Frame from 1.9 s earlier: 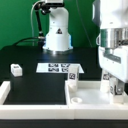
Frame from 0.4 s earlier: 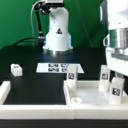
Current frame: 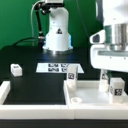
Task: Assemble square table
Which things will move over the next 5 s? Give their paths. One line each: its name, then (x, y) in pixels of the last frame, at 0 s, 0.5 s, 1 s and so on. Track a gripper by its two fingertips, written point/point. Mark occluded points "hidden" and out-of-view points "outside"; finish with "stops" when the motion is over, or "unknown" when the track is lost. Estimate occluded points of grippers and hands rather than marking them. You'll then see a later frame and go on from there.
white square tabletop: (95, 94) (95, 94) (95, 94) (96, 94) (96, 94) (97, 94) (97, 94) (97, 92) (96, 93) stops
gripper: (115, 86)/outside (104, 88)/outside (106, 87)/outside (110, 84)/outside (114, 84)/(125, 84) (116, 83)/(123, 86) (118, 83)/(122, 87) (122, 84)/(121, 88) (121, 83)/(120, 87) (103, 69)/(104, 74) (98, 67)/(98, 72)

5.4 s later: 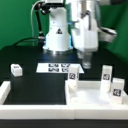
gripper: (78, 62)/(82, 64) (62, 59)/(71, 59) (40, 61)/(56, 62) (25, 63)/(43, 64) (17, 69)/(35, 67) (17, 69)/(34, 67) (17, 68)/(34, 65) (5, 67)/(21, 63) (4, 68)/(20, 64) (9, 73)/(25, 69) (13, 72)/(20, 70)

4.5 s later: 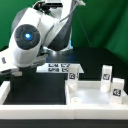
white table leg: (16, 70) (17, 70) (17, 70) (20, 63) (26, 56) (34, 51) (41, 57) (56, 62) (71, 67) (67, 71) (74, 73)
gripper: (9, 73)/(25, 69) (13, 72)/(20, 70) (13, 72)/(20, 70) (20, 60)/(28, 59) (21, 59)/(29, 58) (27, 50)/(36, 49) (47, 57)/(57, 57) (44, 58)/(55, 59) (68, 60)/(79, 61) (69, 61)/(80, 62) (76, 67)/(86, 66)

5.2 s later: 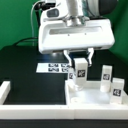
white table leg: (80, 74) (78, 77) (77, 82) (78, 85) (78, 87) (77, 89) (77, 89) stops
gripper: (74, 67)/(85, 66) (77, 71)/(87, 71) (69, 75)/(80, 75) (72, 78)/(83, 78) (72, 83)/(82, 83) (72, 83)/(82, 83) (66, 84)/(88, 83) (66, 85)/(89, 84) (73, 82)/(96, 78) (66, 86)/(88, 81) (72, 84)/(83, 83)

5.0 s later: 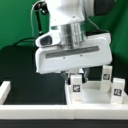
gripper: (72, 84)/(83, 83) (73, 84)/(83, 84) (81, 85)/(84, 88) (74, 84)/(86, 87) (69, 85)/(90, 85) (69, 87)/(89, 85) (71, 86)/(82, 86) (74, 85)/(78, 88) (76, 84)/(79, 87) (71, 85)/(90, 89) (68, 88)/(92, 87)

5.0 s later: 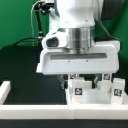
gripper: (68, 88)/(92, 87) (71, 89)/(87, 88) (72, 88)/(82, 89) (74, 86)/(77, 89) (70, 86)/(84, 89) (67, 88)/(89, 88) (66, 88)/(89, 86) (71, 87)/(82, 87) (73, 84)/(77, 88) (77, 83)/(79, 87) (73, 82)/(91, 88)

